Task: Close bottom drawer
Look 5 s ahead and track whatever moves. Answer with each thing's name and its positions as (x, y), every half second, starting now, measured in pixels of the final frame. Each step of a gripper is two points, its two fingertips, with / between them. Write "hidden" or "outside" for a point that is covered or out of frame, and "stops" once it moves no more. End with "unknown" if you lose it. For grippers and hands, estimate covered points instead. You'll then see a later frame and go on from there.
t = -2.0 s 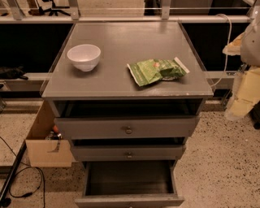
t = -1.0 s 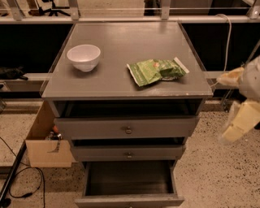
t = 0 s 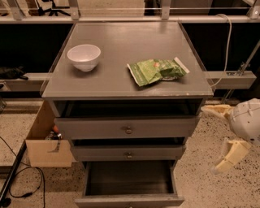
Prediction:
robot gripper with yellow fingers: (202, 108)/(214, 171) (195, 127)/(200, 185) (185, 158)/(183, 206) (181, 164)/(179, 206) (178, 167)/(174, 206) (176, 171)/(165, 206) (175, 169)/(161, 206) (173, 173)/(160, 206) (169, 182)/(157, 206) (163, 193)/(158, 205) (162, 198)/(162, 202)

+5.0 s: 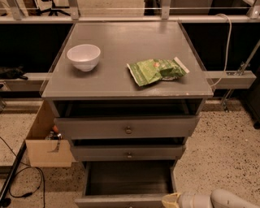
grey wooden drawer: (130, 185) (130, 185) (130, 185) (130, 185) (130, 185) (130, 185) (130, 185) (130, 185) (130, 185) (130, 184) (130, 179)
robot gripper with yellow fingers: (162, 198)/(162, 202) (161, 198)/(161, 202) (159, 198)/(159, 202) (158, 200)/(158, 203) (156, 202)/(156, 204) (152, 205)/(152, 206) (149, 206)/(149, 206) (150, 206)/(150, 206) (149, 206)/(150, 206) (150, 202)/(149, 206) (151, 197)/(146, 206)

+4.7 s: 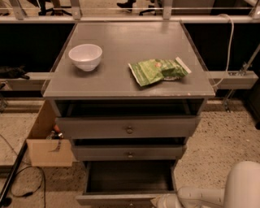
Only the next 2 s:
grey wooden drawer: (130, 183) (130, 177) (129, 173) (129, 171) (129, 168)
robot gripper with yellow fingers: (151, 200)/(149, 206) (151, 195)/(145, 206) (146, 189)/(143, 197) (141, 183)/(142, 185) (141, 179)/(141, 181)

